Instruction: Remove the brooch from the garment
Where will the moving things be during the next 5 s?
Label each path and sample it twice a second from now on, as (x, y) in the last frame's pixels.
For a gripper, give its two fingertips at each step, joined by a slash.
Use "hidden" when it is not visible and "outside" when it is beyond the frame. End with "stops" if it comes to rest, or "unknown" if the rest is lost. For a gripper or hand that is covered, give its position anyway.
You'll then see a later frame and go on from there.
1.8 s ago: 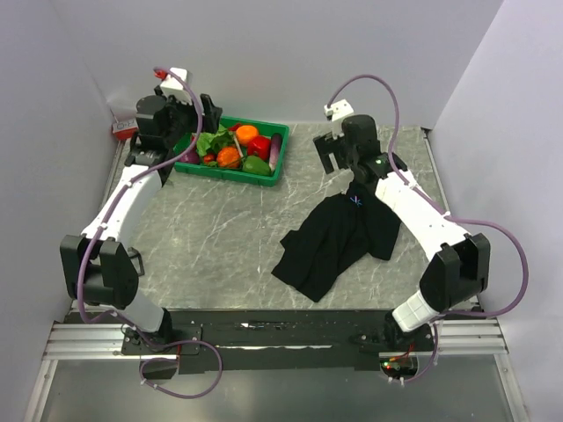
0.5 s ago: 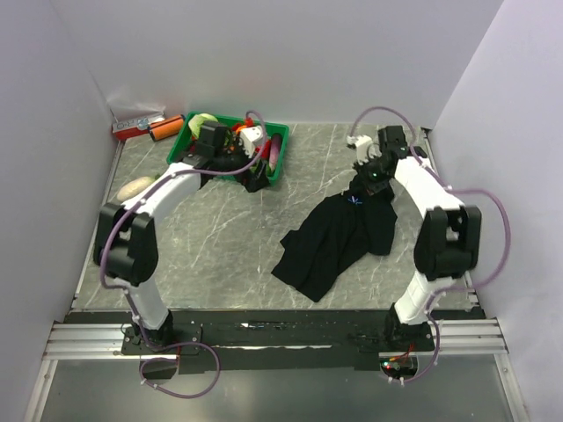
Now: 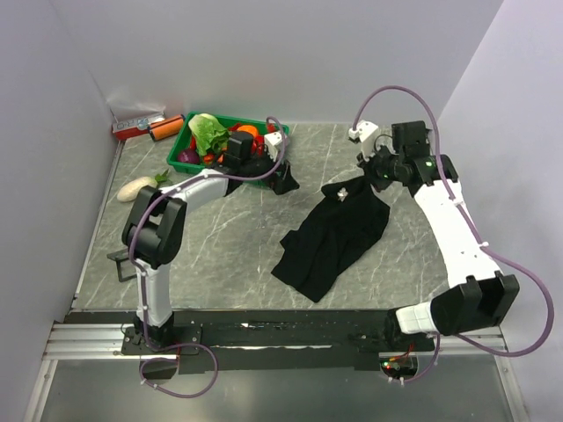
black T-shirt with blue star: (333, 236) (341, 238) (339, 238) (335, 233) (316, 209) (303, 212) (297, 223) (296, 223) (284, 223) (258, 225) (251, 228)
sparkly silver brooch: (342, 193) (377, 223) (378, 219) (377, 215) (368, 207) (362, 222) (361, 234) (357, 228) (335, 216) (314, 215) (317, 206)
robot's left gripper: (286, 170)/(299, 186) (311, 178)/(324, 191) (320, 198)/(328, 205) (310, 210)/(310, 210) (252, 151)/(252, 151) (215, 241)/(220, 260) (293, 206)/(296, 219) (297, 210)/(302, 223) (277, 213)/(285, 230) (222, 229)/(230, 239) (182, 216)/(182, 216)
robot's right gripper: (366, 178)/(366, 178) (398, 203)/(398, 203) (398, 208)/(398, 208) (394, 189)/(394, 189) (401, 132)/(401, 132) (376, 218)/(376, 218) (378, 213)/(378, 213) (373, 212)/(373, 212) (332, 181)/(332, 181) (324, 193)/(324, 193) (331, 185)/(331, 185)

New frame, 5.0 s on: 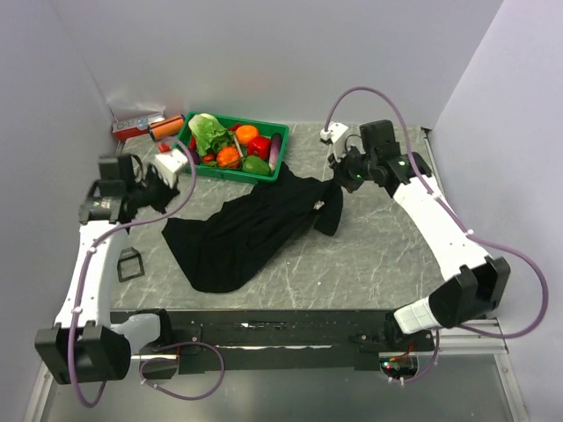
black T-shirt with blue star: (252, 228) (256, 228) (259, 229) (291, 194) (321, 150) (331, 142) (305, 188) (268, 248) (269, 246) (266, 248) (262, 251)
sparkly silver brooch: (318, 205) (326, 208) (329, 210) (355, 159) (394, 99) (389, 73) (333, 126) (266, 198) (262, 190) (261, 193) hidden
robot's left gripper: (179, 193)/(179, 193) (219, 223)/(229, 236) (251, 245)/(258, 256) (249, 213)/(249, 213) (243, 101)/(243, 101) (250, 74)/(250, 74) (196, 189)/(196, 189) (207, 188)/(226, 209) (263, 163)/(278, 180) (267, 176)/(267, 176) (209, 230)/(218, 237)
robot's right gripper: (335, 180)/(335, 180) (344, 186)/(344, 186) (345, 187)/(345, 187) (368, 174)/(368, 174) (438, 91)/(438, 91) (513, 15)/(513, 15) (329, 118)/(329, 118) (280, 165)/(280, 165) (277, 160)/(277, 160) (287, 170)/(292, 163) (336, 222)/(343, 212)

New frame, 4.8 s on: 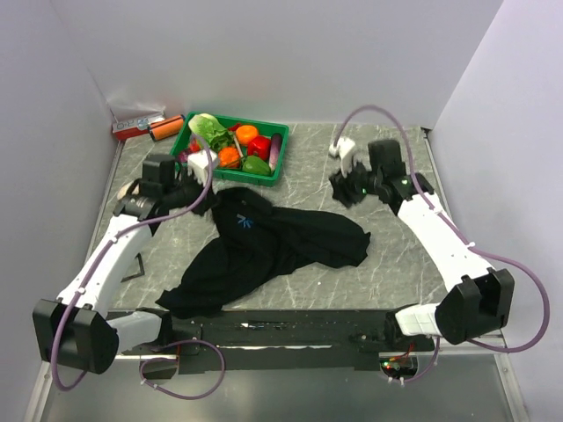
black T-shirt with blue star: (262, 250) (262, 253) (262, 255) (262, 255) (266, 250) (286, 223) (303, 131) (299, 133) (293, 174) (289, 226) (311, 247)
sparkly silver brooch: hidden hidden (211, 261) (211, 261) (211, 261) hidden (223, 147) (192, 137) (150, 166) (182, 198) (264, 188)
robot's left gripper: (220, 200)/(220, 200) (207, 206)/(224, 220) (231, 207)/(244, 210) (240, 205)/(250, 207) (252, 215)/(255, 216) (225, 142)/(225, 142) (171, 37)/(171, 37) (132, 0)/(132, 0) outside (195, 12)/(195, 12) (293, 118)/(293, 118)
robot's right gripper: (332, 196)/(341, 187) (336, 221)/(343, 211) (346, 237)/(357, 221) (358, 247)/(369, 233) (362, 246)/(362, 246) (404, 153)/(404, 153) (471, 80)/(471, 80) (504, 65)/(504, 65) outside (472, 157)/(472, 157) (452, 188)/(452, 188)

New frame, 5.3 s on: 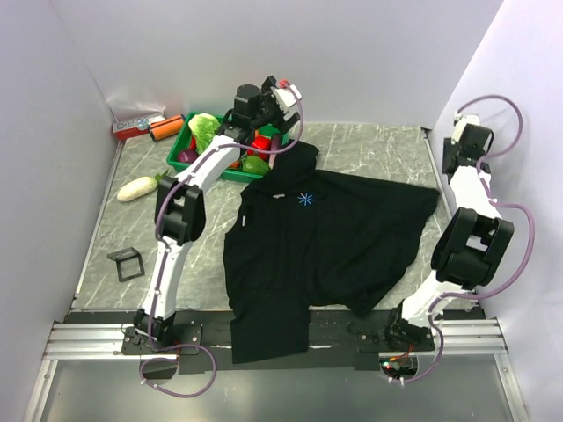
black T-shirt with blue star: (317, 244) (317, 244) (320, 244) (322, 235) (324, 235) (325, 235) (325, 235) (325, 235) (325, 235) (326, 235) (332, 238)
robot's left gripper: (283, 93)/(298, 116) (258, 166)/(268, 188) (248, 214)/(254, 227) (238, 187)/(246, 200) (249, 198)/(255, 212) (245, 218)/(250, 231) (242, 224)/(247, 237) (242, 226)/(247, 239) (242, 227)/(247, 239) (241, 228)/(246, 240) (234, 245)/(238, 256)
robot's right gripper: (451, 166)/(463, 166) (386, 214)/(398, 208) (398, 248)/(405, 244) (421, 220)/(427, 217) (383, 228)/(393, 217) (389, 275)/(395, 260) (423, 286)/(423, 286) (406, 246)/(415, 236) (390, 276)/(397, 269) (401, 277)/(401, 277) (439, 306)/(439, 306)

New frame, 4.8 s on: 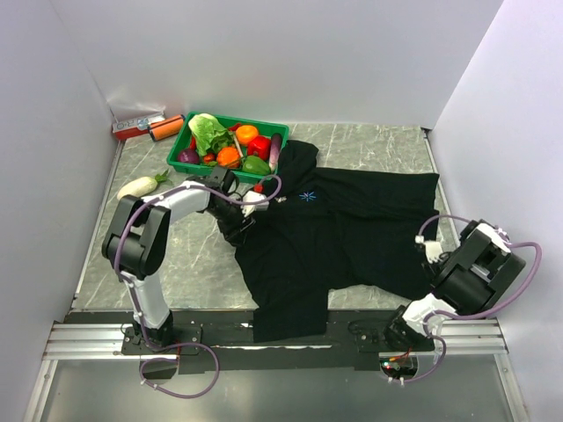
black T-shirt with blue star: (333, 237) (332, 240) (334, 245) (339, 252) stops
sparkly silver brooch: (281, 199) (279, 204) (277, 214) (276, 230) (281, 234) (282, 235) (278, 226) (277, 220) stops
robot's left gripper: (239, 235)/(243, 245) (230, 241)/(234, 252) (246, 226)/(251, 235) (233, 250)/(238, 260) (256, 178)/(266, 194) (271, 207)/(279, 217) (267, 208)/(267, 208) (250, 187)/(256, 193) (261, 208)/(265, 212) (254, 221)/(259, 222) (254, 222)/(259, 221)
robot's right gripper: (431, 305)/(431, 305) (443, 261)/(452, 255) (394, 233)/(400, 228) (415, 256)/(420, 253) (410, 240)/(418, 235) (379, 231)/(386, 225) (377, 245)/(383, 239) (378, 243)/(384, 237) (320, 204)/(323, 198) (285, 218)/(288, 215) (280, 222)/(284, 218)

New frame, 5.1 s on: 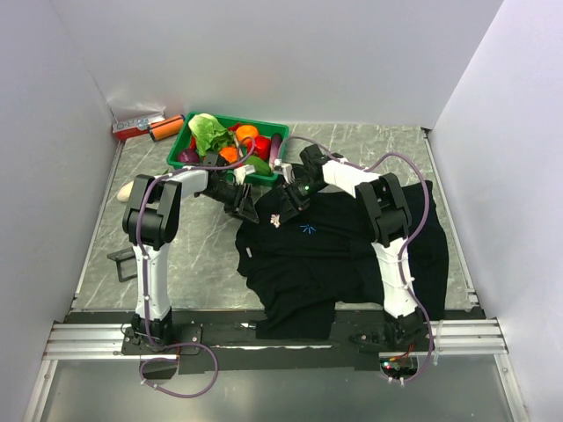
robot's left gripper: (254, 222)/(259, 221) (254, 222)/(259, 221) (254, 220)/(259, 220) (260, 219)/(264, 219) (269, 215)/(269, 215) (268, 217)/(269, 217) (267, 219)/(269, 220) (269, 221)/(269, 221) (277, 212)/(277, 212) (279, 208)/(279, 208) (271, 209)/(276, 205)
robot's right gripper: (280, 222)/(284, 219) (278, 220)/(281, 218) (279, 221)/(279, 221) (275, 221)/(275, 221) (274, 221)/(274, 221) (274, 221)/(274, 221) (273, 219)/(273, 219) (274, 219)/(274, 219) (280, 216)/(283, 207) (274, 215)/(279, 206) (275, 207)/(277, 205)

